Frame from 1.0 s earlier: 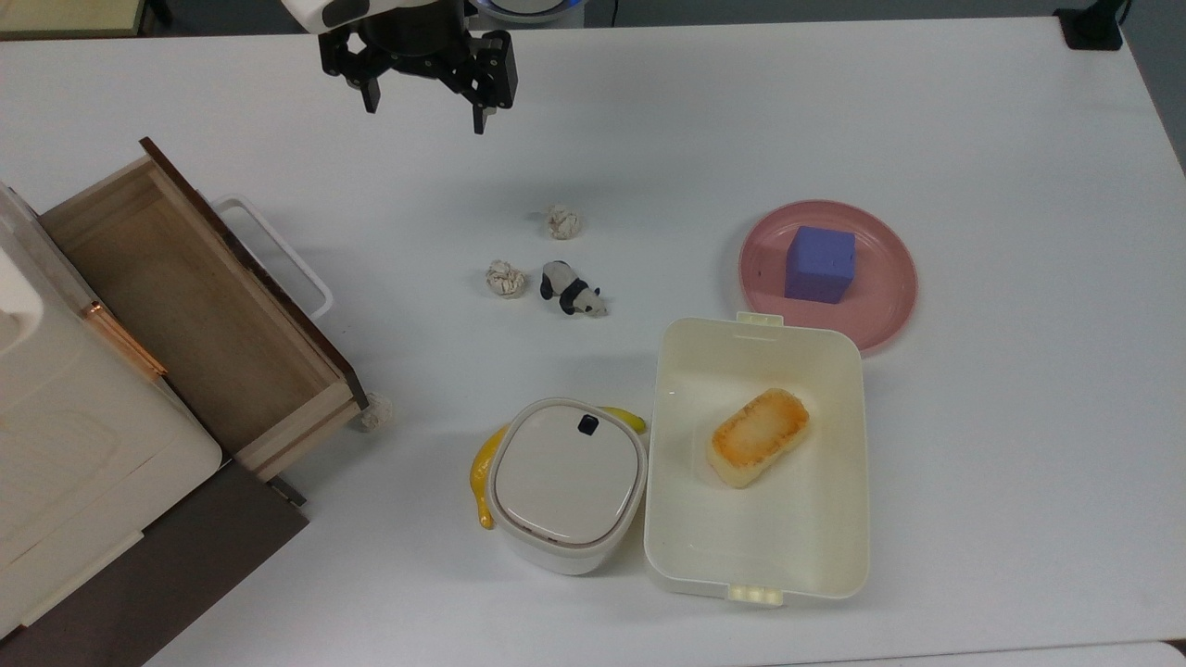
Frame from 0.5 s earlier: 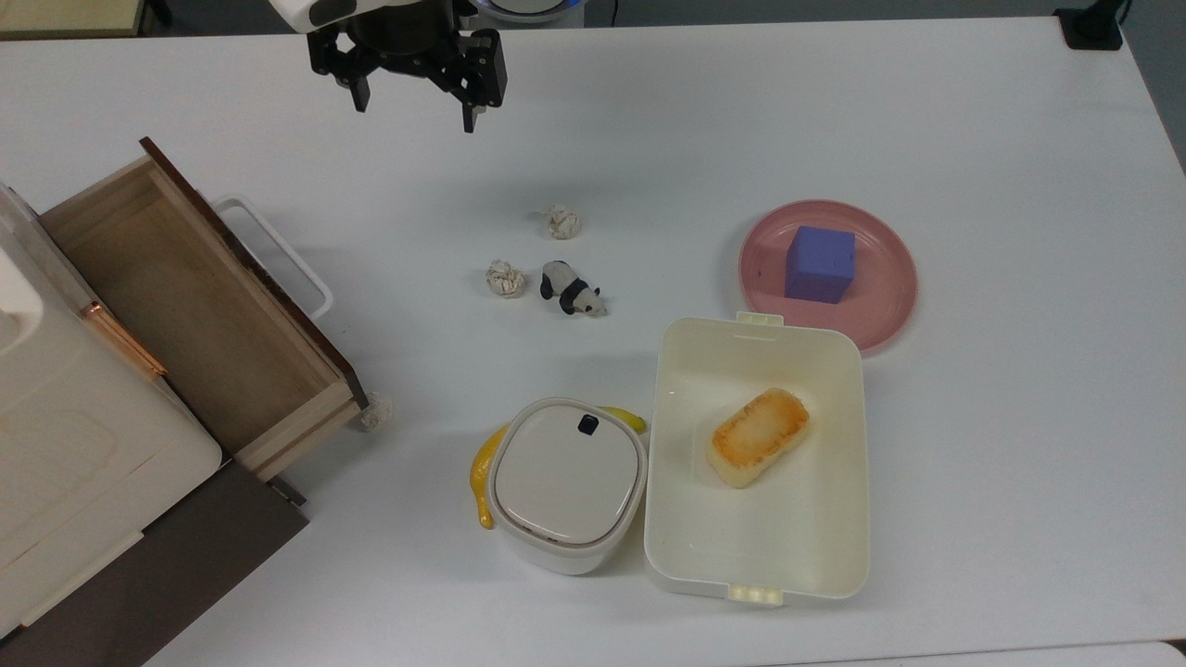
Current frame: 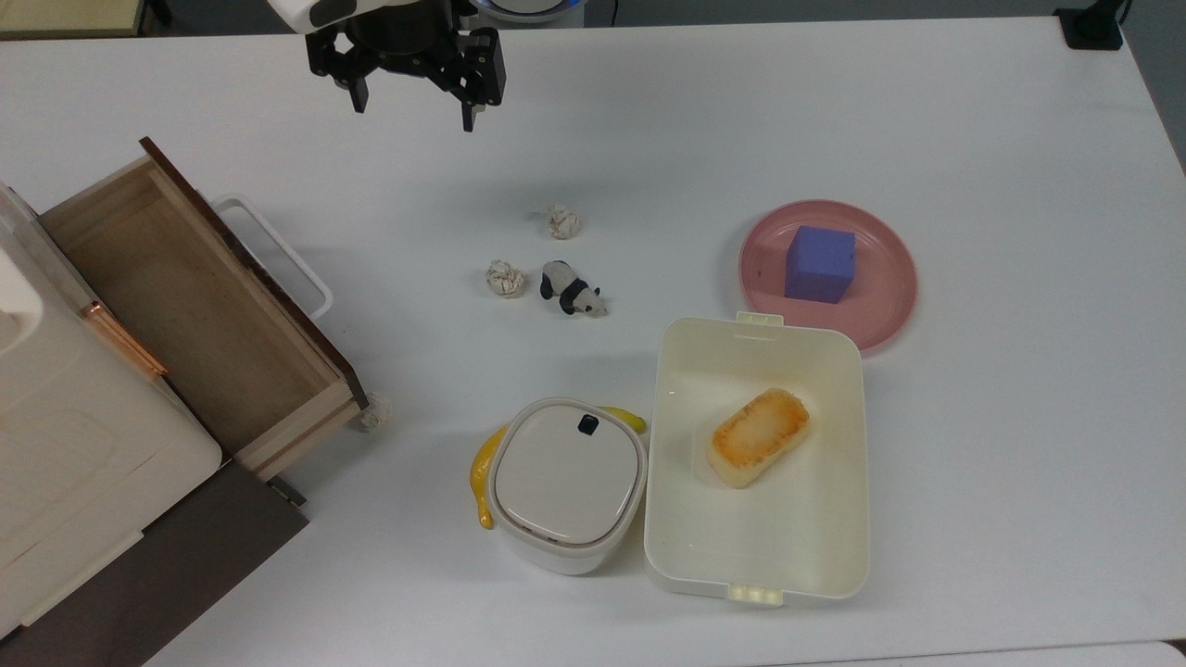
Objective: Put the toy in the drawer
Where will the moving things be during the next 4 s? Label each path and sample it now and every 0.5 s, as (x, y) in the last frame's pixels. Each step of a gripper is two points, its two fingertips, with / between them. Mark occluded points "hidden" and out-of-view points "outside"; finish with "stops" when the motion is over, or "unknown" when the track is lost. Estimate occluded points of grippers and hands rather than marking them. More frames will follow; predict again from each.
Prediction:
black and white panda toy: (573, 289) (573, 289) (573, 289) (573, 289) (573, 289) (543, 263) (275, 219) (175, 249) (171, 286)
gripper: (364, 108)/(463, 124) (378, 130)/(476, 129) (479, 210)/(556, 182) (538, 279)/(594, 251) (550, 301)/(590, 280) (541, 272)/(572, 258) (255, 233)/(297, 222) (128, 254)/(172, 245) (99, 268)/(190, 255)

